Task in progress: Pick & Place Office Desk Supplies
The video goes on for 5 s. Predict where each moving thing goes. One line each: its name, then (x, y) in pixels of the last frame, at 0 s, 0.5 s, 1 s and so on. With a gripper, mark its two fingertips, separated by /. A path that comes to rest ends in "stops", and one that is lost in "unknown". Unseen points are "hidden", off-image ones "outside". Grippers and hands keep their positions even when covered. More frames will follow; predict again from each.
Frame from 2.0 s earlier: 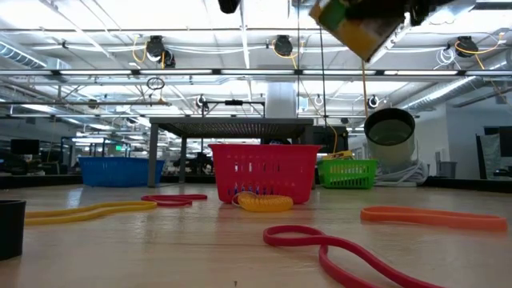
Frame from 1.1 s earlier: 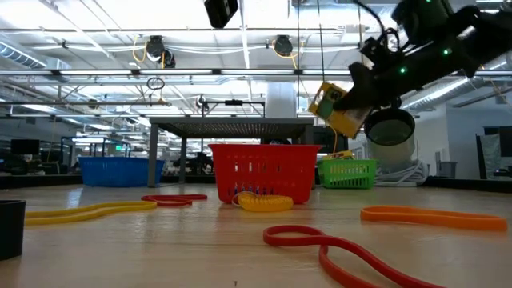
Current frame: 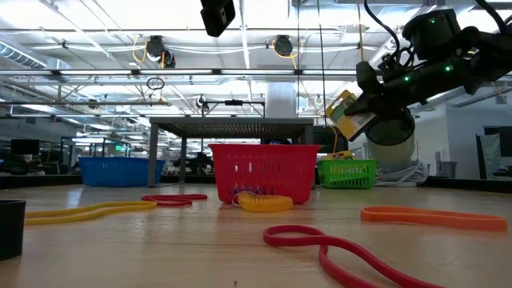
yellow and green box: (351, 115) (352, 155) (352, 170) stops
robot's right gripper: (347, 114)/(349, 116) (338, 94)/(347, 106) outside/(341, 17) outside outside outside/(362, 11) outside outside outside outside outside

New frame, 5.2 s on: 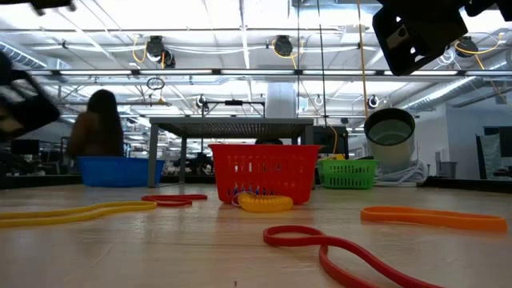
black tape roll: hidden hidden hidden (145, 47) (121, 64) (122, 78) (120, 109) (118, 133) (119, 133) (122, 134) hidden
robot's left gripper: outside (203, 10)/(203, 9) (205, 18)/(205, 18) (131, 47)/(131, 47) (118, 60)/(118, 60) (120, 73)/(120, 73) (126, 111)/(126, 111) (118, 129)/(123, 131) (117, 128)/(130, 130) (122, 130)/(135, 130) (123, 129)/(137, 129)
robot's right gripper: outside outside outside/(256, 12) outside/(233, 24) (233, 1)/(230, 29) (234, 2)/(230, 31) (233, 15)/(230, 42) (233, 23)/(230, 49) stops

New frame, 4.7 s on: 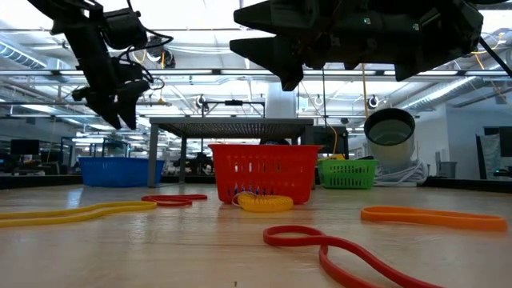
yellow coil keychain: (265, 202) (265, 202) (265, 202) (265, 202) (265, 202) (265, 202) (264, 202) (261, 202) (260, 193) (265, 163) (270, 127)
robot's left gripper: (122, 129)/(137, 129) (132, 130)/(143, 126) (139, 97)/(134, 75) outside outside outside outside stops
robot's right gripper: (233, 26)/(230, 51) (234, 31)/(231, 55) (233, 30)/(226, 52) (297, 25)/(281, 50) (235, 188)/(234, 183) (242, 191)/(254, 183) (258, 208)/(272, 198) (258, 228)/(268, 218) (269, 232)/(270, 231) (250, 98)/(250, 99) (271, 31)/(271, 31)

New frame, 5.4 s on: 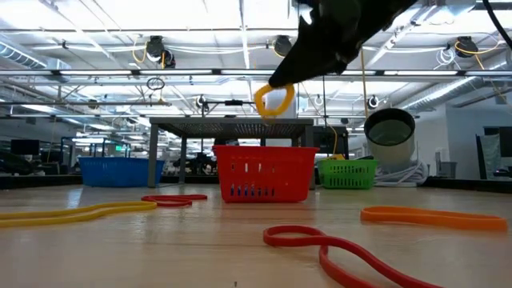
yellow coil keychain: (274, 99) (278, 149) (279, 169) stops
robot's right gripper: (273, 89)/(273, 89) (268, 96)/(271, 101) (286, 3)/(278, 20) (412, 29)/(393, 49) (424, 156)/(406, 158) (459, 170)/(431, 178) (496, 183)/(431, 194) (497, 182)/(430, 195) (497, 233)/(425, 237) (470, 257)/(412, 243) (457, 285)/(415, 258)

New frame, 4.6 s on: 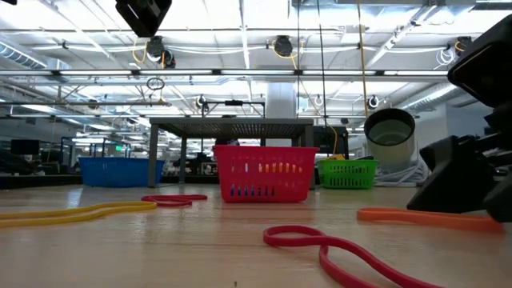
orange rubber band: (430, 219) (426, 219) (423, 219) (410, 197) (381, 141) (353, 86) hidden hidden hidden hidden hidden
robot's right gripper: (462, 265)/(411, 246) outside/(419, 263) outside/(427, 271) outside/(433, 276) (438, 276)/(438, 276) (337, 95)/(337, 95) (293, 12)/(293, 12) outside outside outside outside

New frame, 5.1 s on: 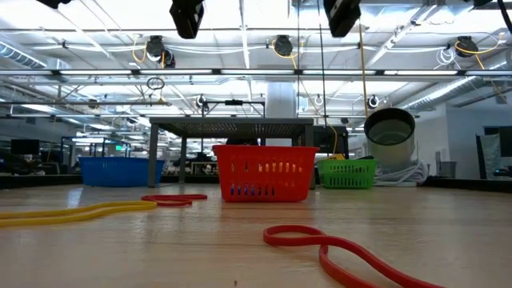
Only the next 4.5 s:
orange rubber band: hidden hidden hidden hidden hidden hidden (126, 38) (120, 53) (120, 76) (131, 105)
robot's left gripper: outside outside outside outside outside outside (149, 16)/(149, 16) (127, 39)/(127, 39) (138, 77)/(138, 77) (138, 100)/(142, 100)

